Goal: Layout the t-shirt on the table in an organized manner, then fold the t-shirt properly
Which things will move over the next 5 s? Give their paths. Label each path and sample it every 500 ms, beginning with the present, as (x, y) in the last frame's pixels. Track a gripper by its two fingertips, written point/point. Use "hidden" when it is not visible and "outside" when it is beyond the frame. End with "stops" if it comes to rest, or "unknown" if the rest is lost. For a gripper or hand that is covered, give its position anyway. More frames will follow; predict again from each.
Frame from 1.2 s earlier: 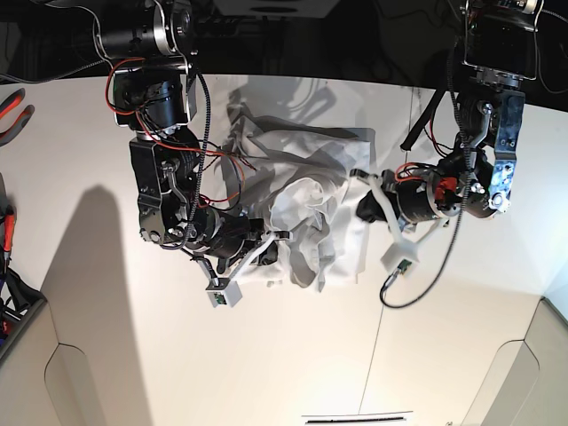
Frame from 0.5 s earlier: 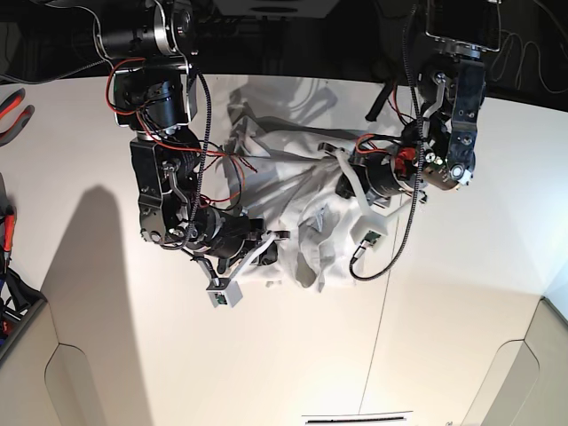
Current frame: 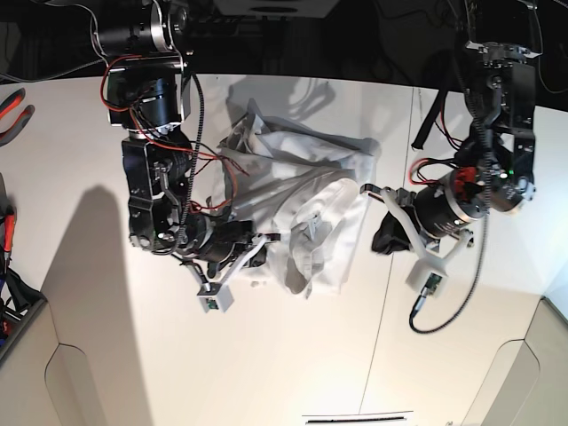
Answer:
white t-shirt: (290, 204) (288, 204) (286, 204) (262, 183) (245, 171) (242, 170) (214, 192) (178, 219) (126, 217) (105, 210) (104, 209)
robot's left gripper: (376, 235)/(375, 234) (310, 220)/(309, 219) (291, 174)/(290, 174) (317, 204)/(316, 203) (335, 253)/(334, 253) (406, 258)/(405, 258) (409, 256)/(408, 256) (409, 256)/(408, 256) (408, 265)/(407, 264) (406, 274)/(405, 274) (518, 259)/(517, 259)
robot's right gripper: (254, 266)/(254, 266) (243, 327)/(243, 327) (259, 270)/(258, 270) (215, 247)/(215, 247) (180, 249)/(180, 249) (206, 235)/(206, 235) (231, 199)/(231, 199) (147, 224)/(147, 224) (93, 226)/(93, 226) (89, 290)/(89, 290) (93, 253)/(92, 253)

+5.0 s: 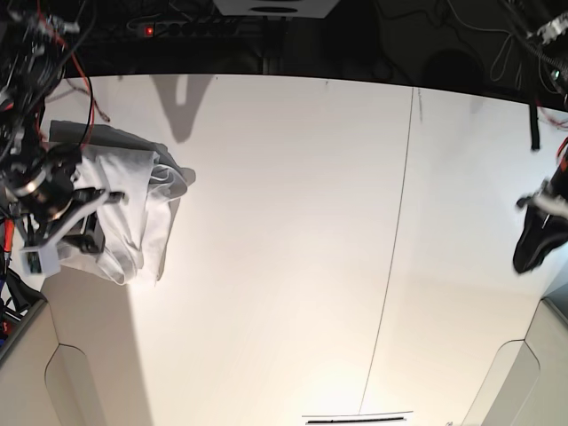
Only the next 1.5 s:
robot's left gripper: (518, 259)/(517, 259) (548, 61)/(547, 60) outside (355, 1)/(354, 1)
robot's right gripper: (93, 253)/(92, 253) (97, 54)/(96, 54) outside (201, 11)/(201, 11)

